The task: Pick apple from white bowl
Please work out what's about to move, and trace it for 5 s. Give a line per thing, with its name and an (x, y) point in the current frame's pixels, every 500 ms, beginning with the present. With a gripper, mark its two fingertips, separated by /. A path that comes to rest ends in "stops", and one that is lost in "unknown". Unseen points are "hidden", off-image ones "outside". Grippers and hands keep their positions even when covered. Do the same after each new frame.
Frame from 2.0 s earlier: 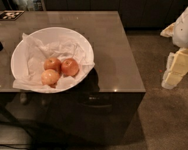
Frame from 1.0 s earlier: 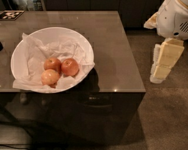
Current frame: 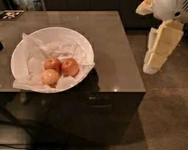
robot gripper: (149, 72)/(137, 11) (129, 63)/(118, 2) (113, 57)/(105, 0) (104, 54)/(98, 0) (86, 52)/(83, 0) (78, 53)/(74, 4) (71, 54)/(66, 9) (69, 59)/(63, 19) (68, 64)/(62, 27) (67, 71)/(62, 37) (66, 71)/(61, 38)

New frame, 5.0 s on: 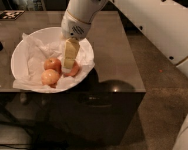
robot gripper: (66, 71)/(61, 38) (65, 70)/(61, 41) (64, 70)/(60, 44) (63, 69)/(60, 44) (64, 68)/(61, 42) (65, 67)/(62, 39) (65, 68)/(61, 39) (66, 69)/(62, 38) (67, 71)/(63, 39) (68, 72)/(63, 40) (67, 73)/(63, 42)

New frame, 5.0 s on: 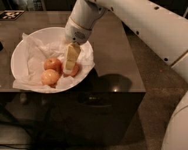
robot gripper: (67, 73)/(63, 42) (66, 71)/(62, 48) (65, 72)/(62, 50) (67, 74)/(62, 48) (69, 75)/(64, 47) (71, 76)/(66, 48) (73, 77)/(68, 52) (72, 79)/(68, 56) (70, 78)/(67, 61) (69, 78)/(67, 60) (69, 77)/(66, 60)

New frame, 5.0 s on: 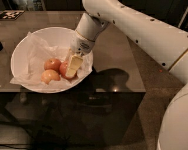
robot gripper: (69, 77)/(66, 60) (62, 65)/(60, 56) (59, 58)/(57, 54) (59, 57)/(56, 53) (59, 57)/(56, 53) (61, 65)/(56, 45) (65, 67)/(58, 36) (67, 72)/(61, 39) (68, 79)/(64, 45) (65, 75)/(62, 53) (64, 69)/(62, 59)

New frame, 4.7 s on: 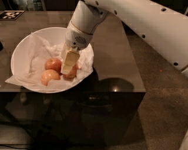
robot gripper: (64, 73)/(62, 57) (63, 67)/(62, 60) (65, 70)/(62, 56) (67, 77)/(63, 47) (68, 79)/(63, 45) (65, 75)/(62, 54) (64, 73)/(62, 56) (65, 76)/(62, 52) (68, 79)/(63, 45) (66, 78)/(63, 48) (66, 78)/(63, 48)

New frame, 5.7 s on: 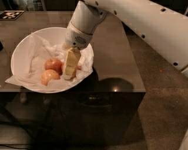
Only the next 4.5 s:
robot gripper: (67, 78)/(63, 47) (66, 77)/(64, 53) (66, 76)/(64, 55) (66, 75)/(64, 55) (66, 74)/(63, 56) (67, 76)/(64, 52) (68, 77)/(64, 51) (67, 76)/(63, 54) (66, 75)/(63, 58) (66, 76)/(63, 60)

